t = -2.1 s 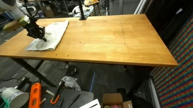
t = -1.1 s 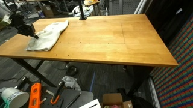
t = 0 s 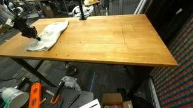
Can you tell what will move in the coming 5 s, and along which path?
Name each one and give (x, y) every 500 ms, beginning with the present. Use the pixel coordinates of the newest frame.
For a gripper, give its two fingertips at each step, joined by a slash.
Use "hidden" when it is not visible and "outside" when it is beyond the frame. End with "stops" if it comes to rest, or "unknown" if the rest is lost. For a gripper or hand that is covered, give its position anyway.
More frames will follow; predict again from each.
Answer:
gripper: (40, 40)/(39, 40) (38, 40)/(37, 41) (37, 38)/(35, 39) (41, 36)/(33, 40) (44, 33)/(33, 39) (44, 38)/(32, 43) (43, 44)/(38, 46) (43, 46)/(43, 46) (45, 48)/(44, 48) (48, 47)/(47, 48) (48, 47)/(47, 47)

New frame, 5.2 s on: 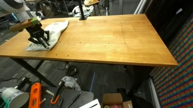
gripper: (49, 46)/(47, 47) (45, 34)/(36, 39) (19, 19)/(7, 26) (16, 16)/(6, 23) (32, 19)/(24, 24) (42, 20)/(34, 23) (46, 22)/(39, 26) (49, 24)/(43, 27) (49, 27)/(47, 28) (51, 26)/(51, 27) (54, 24)/(54, 24)

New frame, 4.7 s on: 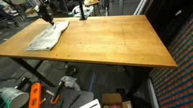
gripper: (54, 25)/(53, 25) (53, 24)/(53, 24) (50, 22)/(48, 22) (52, 18)/(47, 18) (52, 16)/(47, 18) (51, 18)/(47, 19) (52, 18)/(50, 19) (57, 22)/(57, 20) (59, 23)/(60, 21) (61, 24)/(63, 21) (64, 25)/(66, 22)

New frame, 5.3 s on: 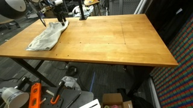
gripper: (64, 25)/(66, 23) (65, 25)/(68, 23) (67, 25)/(69, 23) (66, 26)/(69, 24) (67, 25)/(70, 23) (68, 25)/(71, 22) (69, 24)/(72, 22) (69, 24)/(73, 21) (68, 22)/(71, 19) (67, 18)/(69, 15) (61, 19)/(61, 18)

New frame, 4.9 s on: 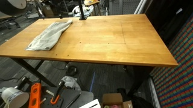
gripper: (62, 19)/(62, 17) (57, 23)/(54, 23) (57, 23)/(52, 22) (58, 25)/(54, 24) (57, 25)/(56, 24) (58, 23)/(57, 23) (57, 22)/(56, 22) (55, 22)/(54, 21) (56, 22)/(53, 20) (58, 19)/(53, 18) (67, 17)/(60, 20)

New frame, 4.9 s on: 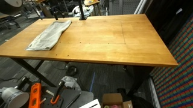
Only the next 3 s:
gripper: (64, 18)/(58, 20) (72, 16)/(64, 19) (76, 15)/(67, 16) (74, 12)/(64, 13) (69, 11)/(60, 12) (66, 14)/(56, 15) (61, 19)/(52, 21)

